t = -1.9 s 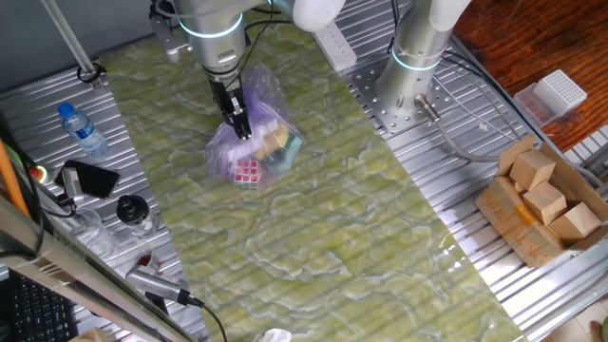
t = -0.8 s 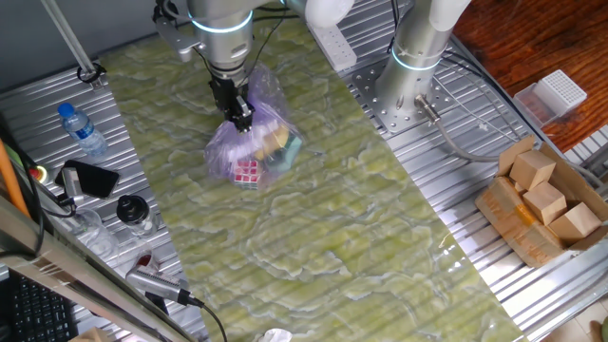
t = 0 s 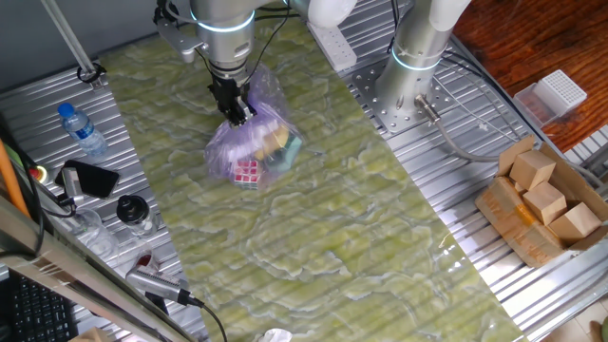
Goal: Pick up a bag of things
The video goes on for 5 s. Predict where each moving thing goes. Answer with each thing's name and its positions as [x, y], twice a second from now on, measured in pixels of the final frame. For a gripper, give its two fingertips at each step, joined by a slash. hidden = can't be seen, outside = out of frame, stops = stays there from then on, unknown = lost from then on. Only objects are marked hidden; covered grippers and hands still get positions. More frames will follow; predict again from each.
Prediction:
gripper: [235, 127]/[235, 127] [235, 127]/[235, 127] [233, 120]/[233, 120] [234, 111]/[234, 111] [245, 108]/[244, 107] [254, 109]/[242, 103] [262, 108]/[232, 98] [266, 110]/[235, 101] [264, 112]/[241, 106] [267, 115]/[239, 109] [266, 118]/[240, 111]

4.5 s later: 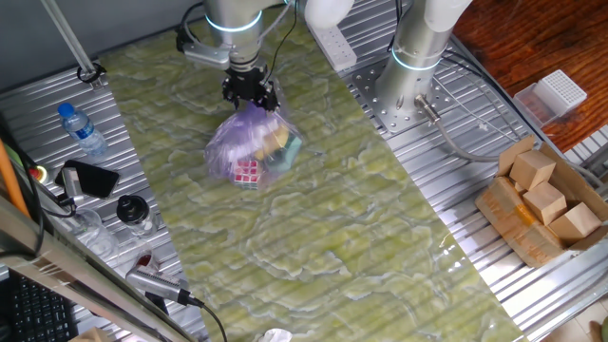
purple plastic bag of items: [254, 140] [253, 141] [252, 141] [251, 139] [250, 136] [249, 130] [250, 122] [254, 107] [255, 102] stops
gripper: [267, 115]/[239, 109] [266, 118]/[240, 111] [259, 117]/[249, 115] [254, 115]/[254, 115] [252, 108]/[252, 108] [248, 101]/[248, 101] [250, 94]/[250, 94] [249, 86]/[249, 86] [250, 82]/[250, 82] [250, 79]/[250, 79] [249, 77]/[249, 77]

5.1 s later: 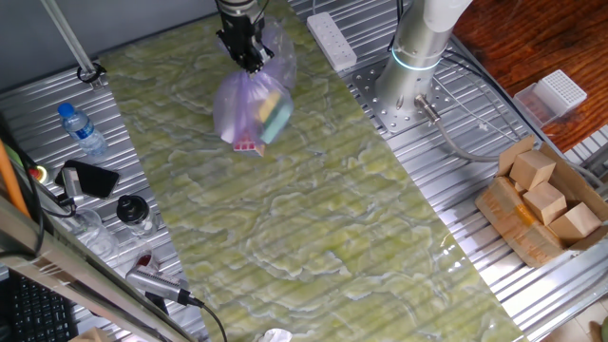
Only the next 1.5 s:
purple plastic bag of items: [255, 98] [248, 88] [254, 84] [258, 77]
gripper: [249, 76]/[249, 76] [240, 68]/[240, 68] [244, 64]/[244, 64] [252, 53]/[252, 53]

